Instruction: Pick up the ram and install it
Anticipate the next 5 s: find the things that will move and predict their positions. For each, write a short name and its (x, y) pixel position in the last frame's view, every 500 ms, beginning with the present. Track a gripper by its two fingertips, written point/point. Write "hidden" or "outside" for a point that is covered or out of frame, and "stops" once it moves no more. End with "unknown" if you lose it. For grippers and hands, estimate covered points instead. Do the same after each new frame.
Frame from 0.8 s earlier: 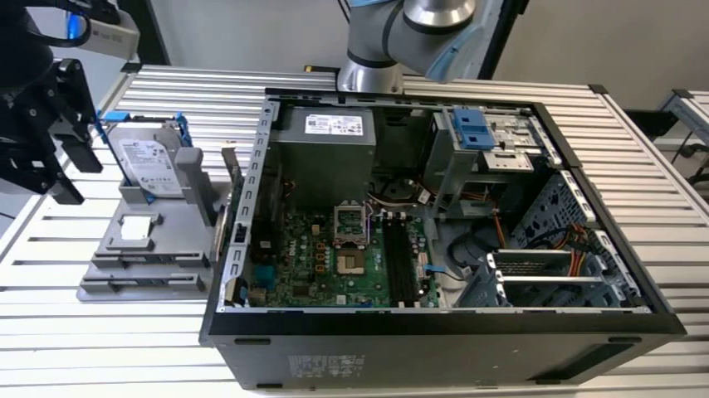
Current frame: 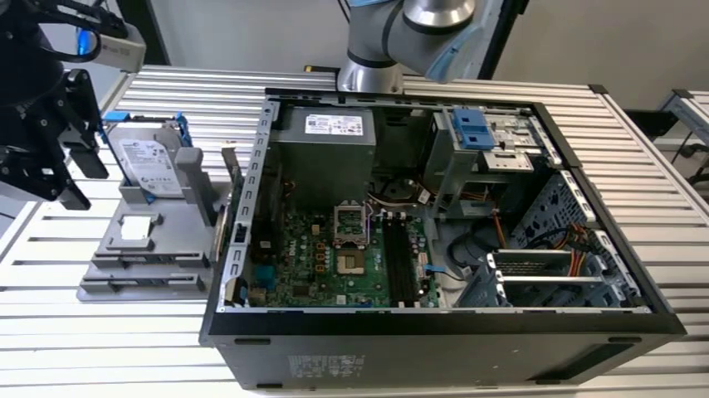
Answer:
gripper: (102, 153)/(64, 219) (105, 159)/(69, 224) (109, 165)/(74, 230) (113, 171)/(78, 235) (115, 176)/(82, 240) (117, 180)/(86, 244) (119, 184)/(89, 247) (122, 189)/(93, 252) (125, 194)/(98, 257) (129, 199)/(102, 262) (132, 205)/(106, 267)

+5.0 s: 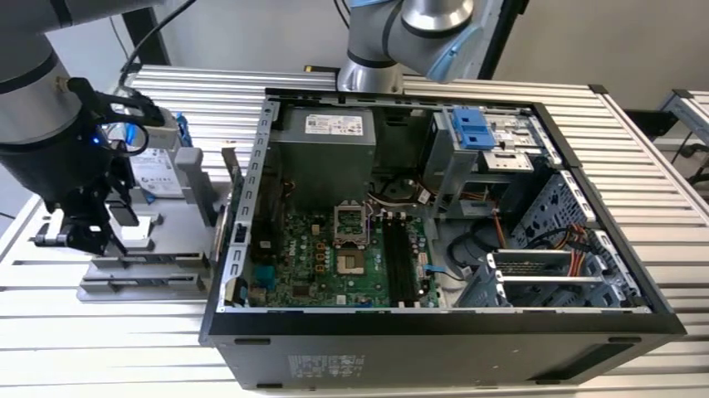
gripper: (132, 205)/(106, 267) (134, 210)/(109, 272) (137, 215)/(112, 277) (139, 221)/(115, 283) (141, 226)/(117, 288) (144, 230)/(120, 292) (145, 234)/(122, 295) (147, 237)/(124, 298) (149, 240)/(126, 300) (151, 244)/(129, 304) (152, 246)/(130, 306)

